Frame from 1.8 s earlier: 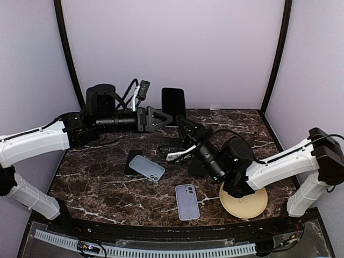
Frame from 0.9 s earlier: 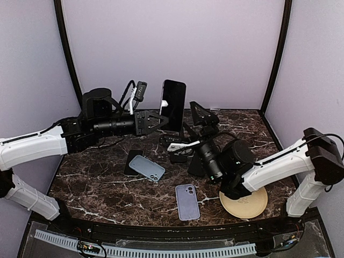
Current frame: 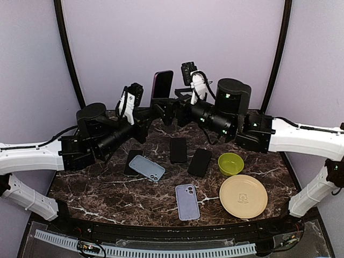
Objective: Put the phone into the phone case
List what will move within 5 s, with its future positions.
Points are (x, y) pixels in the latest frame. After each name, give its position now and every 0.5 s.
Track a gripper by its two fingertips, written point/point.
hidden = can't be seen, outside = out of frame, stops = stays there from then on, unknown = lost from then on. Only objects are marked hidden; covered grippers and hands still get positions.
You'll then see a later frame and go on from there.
black phone with purple edge: (161, 92) (162, 93) (162, 93) (177, 118) (186, 159) (185, 184) (185, 192) (187, 200) stops
left gripper: (160, 108)/(161, 111) (160, 109)/(161, 112) (159, 110)/(161, 113) (153, 121)/(161, 124) (146, 128)/(155, 131) (140, 127)/(148, 131) (138, 128)/(146, 131) (139, 128)/(146, 131) (140, 130)/(147, 133) stops
right gripper: (157, 103)/(175, 91) (148, 101)/(169, 95) (150, 100)/(167, 96) (167, 123)/(182, 120) (178, 162)/(195, 161) (175, 185)/(194, 185) (175, 194)/(195, 193) (176, 203)/(197, 202) (176, 206)/(198, 205) (175, 206)/(201, 205) (174, 206)/(206, 204)

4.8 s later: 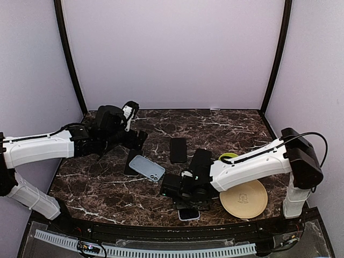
black phone with purple edge: (188, 203) (188, 203) (189, 203) (190, 203) (191, 203) (190, 203) (189, 203) (189, 203) (190, 203) (186, 192) (174, 154)
lavender phone case: (187, 202) (188, 202) (189, 203) (190, 203) (191, 203) (190, 203) (189, 203) (189, 203) (190, 203) hidden (168, 134)
right gripper: (174, 206)/(206, 205) (174, 206)/(206, 204) (175, 207)/(205, 204) (174, 215)/(204, 212) (174, 217)/(205, 213) (175, 209)/(208, 205) (176, 205)/(210, 200) (177, 206)/(207, 203) (178, 207)/(204, 205) (176, 196)/(198, 195) (166, 164)/(184, 161)

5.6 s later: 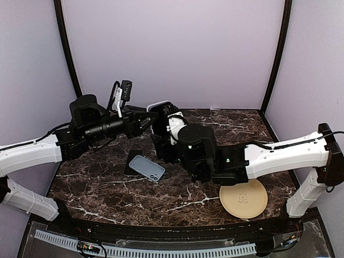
black phone with purple edge: (162, 121) (162, 120) (164, 138) (167, 164) (169, 173) (170, 166) (172, 155) (169, 144) (166, 139) (169, 135) (167, 138)
lavender phone case: (162, 121) (162, 120) (164, 138) (167, 164) (169, 173) (170, 166) (172, 155) (169, 144) (166, 139) (169, 135) (167, 138)
left gripper: (152, 110)/(157, 116) (158, 111)/(159, 113) (160, 125)/(160, 128) (165, 153)/(165, 157) (167, 163)/(167, 167) (168, 163)/(168, 166) (168, 158)/(168, 161) (166, 147)/(166, 150) (163, 140)/(164, 144) (145, 120)/(155, 134) (151, 133)/(156, 155)
right gripper: (153, 137)/(172, 133) (152, 136)/(172, 132) (162, 149)/(175, 144) (172, 165)/(177, 162) (174, 170)/(177, 167) (178, 163)/(180, 160) (180, 158)/(184, 150) (176, 157)/(183, 142) (172, 148)/(172, 145) (174, 142)/(175, 139) (174, 145)/(174, 142)

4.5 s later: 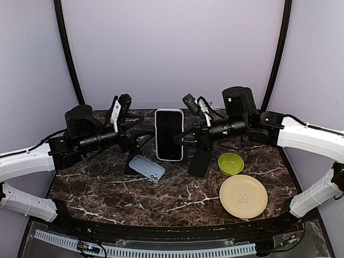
black phone with purple edge: (169, 135) (167, 138) (163, 131) (158, 130) (154, 125) (154, 126) (155, 126) (162, 126) (160, 138) (156, 143) (158, 145)
lavender phone case: (169, 135) (167, 138) (163, 131) (158, 130) (154, 125) (154, 126) (155, 126) (162, 126) (160, 138) (156, 143) (158, 145)
left gripper: (144, 118)/(155, 133) (152, 134)/(157, 155) (156, 151)/(158, 156) (157, 151)/(157, 154) (154, 148)/(154, 151) (155, 149)/(155, 151) (151, 144)/(153, 146) (136, 126)/(148, 126) (134, 127)/(144, 129) stops
right gripper: (175, 141)/(175, 139) (173, 144)/(173, 141) (169, 138)/(169, 135) (167, 142)/(167, 139) (165, 146)/(166, 142) (164, 144)/(168, 135) (164, 131)/(164, 128) (167, 128)/(168, 125) (167, 137)/(167, 134) (163, 142)/(163, 138) (164, 142)/(164, 138)

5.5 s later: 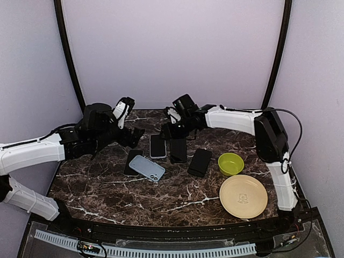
light blue phone case: (147, 168) (147, 167) (148, 166) (167, 142) (168, 143) (160, 135) (151, 129) (153, 134) (167, 143) (165, 153) (159, 142)
left gripper: (135, 128)/(145, 130) (135, 129)/(144, 132) (135, 130)/(145, 132) (146, 129)/(158, 143) (149, 129)/(158, 145) (154, 139)/(155, 143) (146, 136)/(146, 139) (147, 142)/(147, 145) (153, 151)/(153, 154) (158, 161)/(158, 164) (155, 150)/(155, 152)
right gripper: (164, 139)/(162, 132) (158, 167)/(153, 163) (163, 170)/(160, 166) (185, 156)/(185, 153) (186, 158)/(187, 154) (183, 149)/(182, 144) (173, 137)/(170, 133) (169, 139)/(169, 137) (184, 144)/(184, 142) (179, 152)/(180, 146) (173, 147)/(178, 131)

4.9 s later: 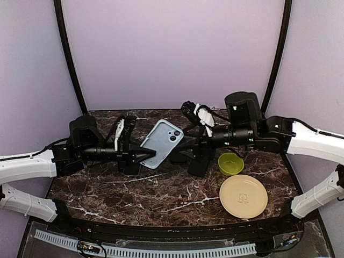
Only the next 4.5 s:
light blue phone case: (161, 144) (153, 133) (166, 139) (179, 183) (182, 195) stops
black phone with silver edge: (133, 162) (133, 162) (133, 162) (133, 162) (133, 162) (133, 162) (133, 162) (133, 162) (133, 162) (130, 155)
left gripper: (156, 152)/(156, 154) (151, 142)/(151, 145) (142, 131)/(152, 141) (139, 128)/(150, 138) (144, 127)/(155, 131) (137, 139)/(146, 142) (126, 162)/(144, 165) (125, 162)/(143, 164) (125, 161)/(142, 163) (121, 156)/(138, 159)
right gripper: (177, 150)/(183, 131) (158, 135)/(158, 132) (172, 138)/(172, 135) (184, 180)/(182, 177) (196, 180)/(188, 179) (200, 172)/(191, 165) (200, 177)/(189, 170) (198, 177)/(188, 169) (197, 175)/(186, 167) (187, 164)/(179, 154)

